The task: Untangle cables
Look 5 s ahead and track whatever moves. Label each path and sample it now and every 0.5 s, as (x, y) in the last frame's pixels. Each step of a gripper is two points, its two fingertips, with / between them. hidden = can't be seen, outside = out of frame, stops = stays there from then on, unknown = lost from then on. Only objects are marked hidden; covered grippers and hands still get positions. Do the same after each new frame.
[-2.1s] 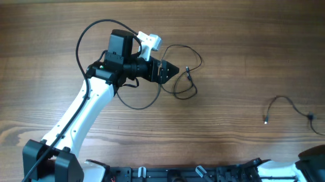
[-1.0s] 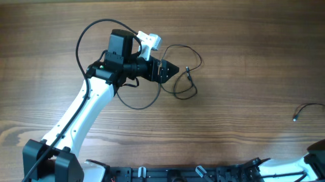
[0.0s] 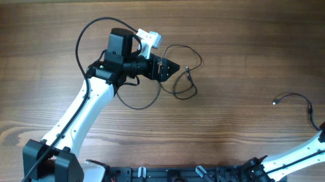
thin black cable: (180, 74) (180, 74) (180, 74) (180, 74) (180, 74) (180, 74) (180, 74) (187, 66) (235, 44) (292, 49) (320, 58)
robot's left gripper: (162, 60)/(180, 68) (161, 57)/(179, 65) (117, 45)/(141, 44) (95, 53)/(122, 47) (103, 55)/(129, 51) (104, 58)/(130, 54) (106, 62)/(132, 58) (106, 62)/(132, 58) (112, 66)/(137, 62) (113, 68)/(138, 65) (131, 61)/(156, 62)
robot's right gripper: outside outside (281, 12)/(302, 24) (199, 32)/(220, 29) (194, 43)/(210, 43) (195, 59)/(206, 59) (194, 59)/(204, 60) (197, 62)/(197, 62) (271, 24)/(271, 24) outside outside

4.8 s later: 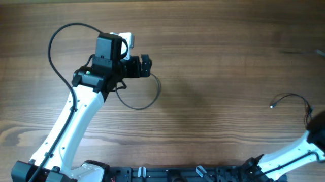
thin black cable: (320, 52) (320, 68) (321, 73) (321, 79) (321, 80) stops
thicker black looped cable: (133, 80) (133, 80) (133, 80) (133, 80) (133, 80) (133, 80) (133, 80) (133, 80) (133, 80) (133, 80) (151, 74)
robot's left gripper: (127, 63)/(151, 62) (131, 62)/(156, 63) (131, 63)/(155, 64) (121, 58)/(147, 58) (68, 64)/(91, 50) (69, 63)/(92, 50) (71, 61)/(94, 50) (72, 61)/(95, 50) (73, 61)/(96, 50) stops
robot's right gripper: outside outside outside outside (204, 36)/(222, 28) (154, 55)/(170, 46) (148, 83)/(159, 69) (148, 79)/(161, 64) (146, 79)/(160, 66) (152, 79)/(159, 73) (167, 78)/(167, 78)

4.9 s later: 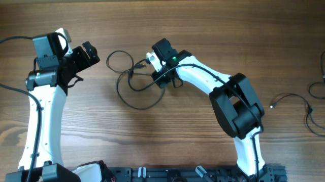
thicker black looped cable: (135, 80) (212, 47) hidden hidden hidden (315, 54) (313, 58) stops
robot's left gripper: (73, 61)/(96, 50) (85, 66)/(105, 55) (115, 62)/(136, 59) (125, 62)/(147, 61) (131, 69)/(153, 69) (136, 70)/(158, 72) (129, 59)/(155, 62) (113, 53)/(140, 53) (103, 52)/(129, 50) (107, 84)/(132, 83) (107, 81)/(133, 80)
robot's right gripper: (159, 80)/(159, 80) (229, 28)/(229, 28) outside outside outside outside outside (305, 1)/outside (252, 55)/(282, 61) (212, 73)/(238, 76) (218, 83)/(246, 82)

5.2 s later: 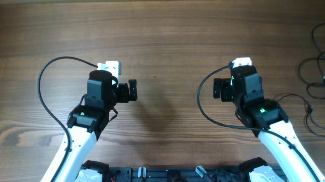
robot's left gripper: (110, 81)/(135, 81) (101, 88)/(127, 87) (100, 87)/(126, 86) (100, 87)/(126, 86) (100, 87)/(126, 86) (100, 87)/(126, 86) (94, 85)/(120, 82) (90, 99)/(115, 95) (82, 98)/(106, 93) (82, 99)/(106, 94) (80, 98)/(107, 96)
robot's right gripper: (219, 81)/(246, 79) (215, 81)/(242, 84) stops

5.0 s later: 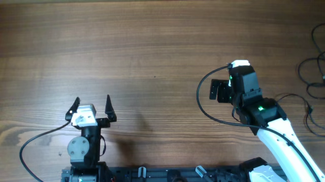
robot's right gripper: (214, 84)/(240, 84) (214, 84)/(240, 84) (214, 84)/(240, 84) (217, 76)/(244, 73) (233, 74)/(262, 75) (240, 88)/(270, 87) (242, 89)/(272, 87) (235, 93)/(263, 91) stops

